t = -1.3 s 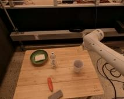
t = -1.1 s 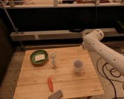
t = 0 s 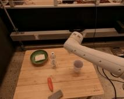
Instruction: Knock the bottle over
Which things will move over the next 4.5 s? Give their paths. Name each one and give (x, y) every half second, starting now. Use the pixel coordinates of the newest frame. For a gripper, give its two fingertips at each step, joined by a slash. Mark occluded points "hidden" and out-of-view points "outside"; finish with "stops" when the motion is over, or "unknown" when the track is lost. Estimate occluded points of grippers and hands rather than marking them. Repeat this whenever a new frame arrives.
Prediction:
robot's right gripper: (76, 49)/(69, 53) (68, 53)/(63, 56) (66, 54)/(59, 59) (65, 53)/(55, 62) (62, 54)/(52, 62) (63, 51)/(59, 54) (62, 47)/(61, 47) (61, 48)/(60, 48) (59, 47)/(56, 49) (56, 51)/(54, 52)

